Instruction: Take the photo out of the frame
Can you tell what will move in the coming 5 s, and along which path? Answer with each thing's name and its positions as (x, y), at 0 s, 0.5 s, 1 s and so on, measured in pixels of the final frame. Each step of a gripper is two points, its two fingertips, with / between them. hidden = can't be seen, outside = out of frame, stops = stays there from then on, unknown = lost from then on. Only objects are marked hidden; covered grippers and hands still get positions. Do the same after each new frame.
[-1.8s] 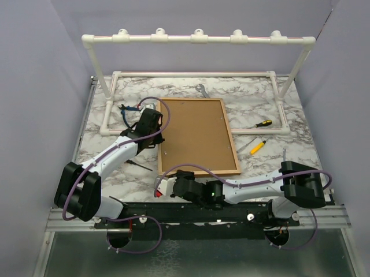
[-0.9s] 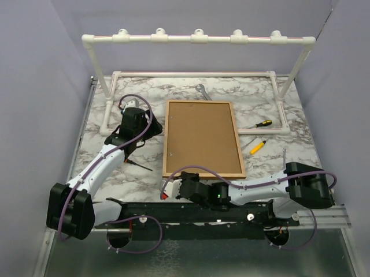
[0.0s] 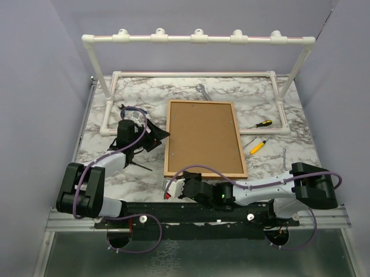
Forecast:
wooden picture frame: (203, 137) (204, 137) (204, 136) (203, 135) (198, 130) (190, 126) (183, 126) (181, 126) (176, 125) (181, 120) (190, 119)
brown backing board: (203, 137) (204, 137) (204, 136) (203, 135) (198, 130) (190, 126) (183, 126) (181, 126) (176, 125) (181, 120) (191, 120)
robot's left gripper: (162, 141)/(169, 133) (166, 143)/(170, 137) (169, 141)/(171, 137) (170, 138)/(171, 136) (166, 129)/(167, 127) (159, 118)/(161, 116) (155, 114)/(157, 113) (154, 111)/(156, 109) (155, 106)/(157, 104) (173, 102)/(175, 101) (192, 108)/(192, 108)
robot's right gripper: (182, 175)/(183, 172) (182, 174)/(183, 171) (182, 174)/(183, 171) (178, 180)/(184, 160) (187, 163)/(202, 143) (216, 132)/(227, 129) (202, 131)/(202, 131) (202, 123)/(202, 123) (201, 124)/(201, 124) (195, 121)/(195, 121) (195, 130)/(195, 130)

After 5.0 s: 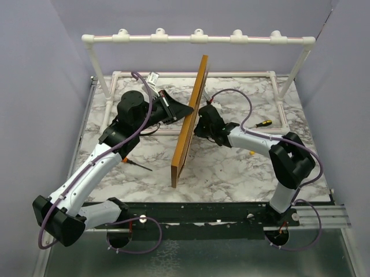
wooden picture frame: (190, 119) (194, 120) (198, 121) (201, 125) (198, 134) (186, 143) (176, 149) (172, 153) (172, 154) (172, 154) (176, 154)
brown backing board: (191, 120) hidden hidden hidden hidden (192, 141) (187, 145) (184, 149) stops
photo of a potted plant: hidden hidden (198, 122) (200, 126) (197, 134) (186, 143) (176, 149) (172, 153) (172, 154) (172, 154) (176, 154)
clear glazing sheet: hidden hidden (198, 122) (200, 126) (197, 134) (186, 143) (176, 149) (172, 153) (172, 154) (172, 154) (176, 154)
robot's left gripper: (193, 108)/(193, 108) (198, 108)/(198, 108) (209, 111)/(209, 111) (212, 116)/(213, 115) (210, 125)/(214, 124) (168, 129)/(173, 128) (146, 142)/(154, 138) (141, 147)/(149, 142) (130, 149)/(146, 140) (132, 149)/(147, 141) (137, 149)/(148, 143)
robot's right gripper: (195, 130)/(195, 130) (197, 130)/(197, 130) (195, 126)/(195, 126) (198, 132)/(198, 132) (204, 139)/(204, 139) (198, 142)/(198, 142) (206, 137)/(206, 137) (227, 128)/(232, 130) (211, 136)/(225, 138) (205, 142)/(220, 143) (202, 144)/(216, 145)

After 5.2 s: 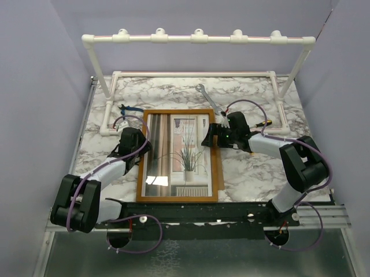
wooden picture frame: (178, 154) (182, 154) (183, 151) (186, 141) (187, 138) (187, 139) (187, 139) (190, 139) stops
brown backing board: (184, 149) (185, 149) (186, 148) (189, 144) stops
photo of a potted plant: (178, 154) (182, 154) (183, 151) (186, 141) (187, 138) (187, 139) (187, 139) (190, 139) stops
clear glazing sheet: (178, 154) (182, 154) (183, 151) (186, 141) (187, 138) (187, 139) (187, 139) (190, 139) stops
robot's left gripper: (142, 148)/(150, 143) (147, 146)/(153, 142) (148, 144)/(153, 141) (151, 134)/(155, 131) (148, 139)/(159, 130) (146, 153)/(159, 145) (150, 160)/(162, 152) (158, 162)/(162, 159) (156, 163)/(165, 158) (146, 155)/(160, 147) (142, 139)/(155, 129)
robot's right gripper: (202, 144)/(216, 145) (206, 144)/(216, 145) (212, 140)/(216, 141) (209, 123)/(217, 125) (209, 123)/(223, 126) (216, 140)/(231, 142) (215, 150)/(229, 152) (214, 153)/(226, 156) (215, 158)/(226, 161) (217, 135)/(232, 138) (214, 114)/(228, 118)

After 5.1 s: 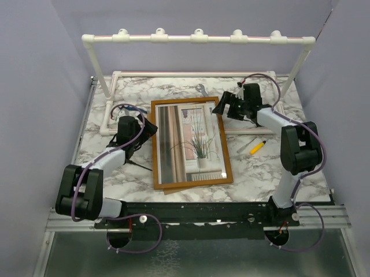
robot's left gripper: (143, 137)/(156, 127) (145, 123)/(157, 112) (149, 120)/(159, 112) (154, 114)/(163, 107) (162, 111)/(173, 103) (149, 108)/(164, 100) (145, 138)/(159, 132) (151, 146)/(164, 142) (147, 150)/(161, 146) stops
robot's right gripper: (213, 112)/(226, 116) (208, 108)/(221, 112) (206, 108)/(217, 111) (207, 107)/(218, 110) (215, 111)/(229, 116) (225, 117)/(241, 121) (235, 129)/(247, 133) (228, 139)/(239, 141) (227, 147)/(233, 148) (228, 145)/(229, 145) (218, 144)/(219, 144)

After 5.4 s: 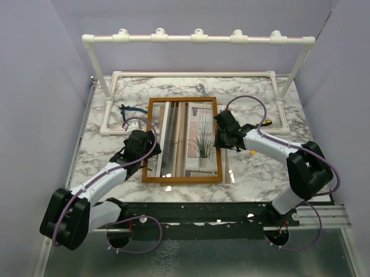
robot's left gripper: (145, 150)/(159, 145) (152, 147)/(167, 143) (167, 146)/(183, 144) (161, 141)/(176, 136) (144, 136)/(157, 128) (140, 136)/(152, 128) (140, 137)/(152, 129) (142, 141)/(154, 134) (149, 142)/(162, 135) (154, 141)/(167, 135) (153, 140)/(166, 135)
robot's right gripper: (215, 144)/(220, 145) (214, 139)/(230, 141) (225, 141)/(235, 146) (224, 114)/(230, 117) (223, 112)/(228, 116) (221, 115)/(222, 116) (221, 115)/(221, 115) (225, 109)/(225, 109) (227, 110)/(227, 110) (226, 111)/(227, 112) (231, 109)/(235, 113)

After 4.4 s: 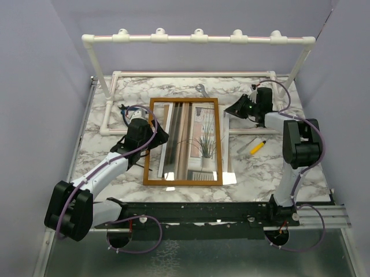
wooden picture frame: (183, 140) (183, 140) (183, 140) (183, 140) (183, 140) (183, 140) (180, 141) (174, 143) stops
photo of a potted plant: (195, 140) (195, 140) (195, 140) (195, 140) (195, 140) (195, 140) (197, 140) (200, 139) (204, 138) (209, 136) (210, 134)
robot's left gripper: (154, 141)/(168, 135) (153, 140)/(167, 135) (152, 141)/(166, 136) (152, 141)/(166, 136) (152, 141)/(166, 136) (152, 141)/(166, 136) (152, 141)/(166, 135) (161, 142)/(175, 138) (184, 141)/(199, 140) (178, 138)/(193, 136) (155, 135)/(171, 131)
robot's right gripper: (226, 110)/(227, 111) (230, 110)/(235, 115) (229, 112)/(232, 117) (226, 111)/(229, 115) (226, 111)/(227, 113) (224, 111)/(225, 112) (226, 110)/(226, 110) (230, 104)/(230, 104) (232, 107)/(232, 107) (245, 103)/(247, 105) (245, 111)/(254, 119)

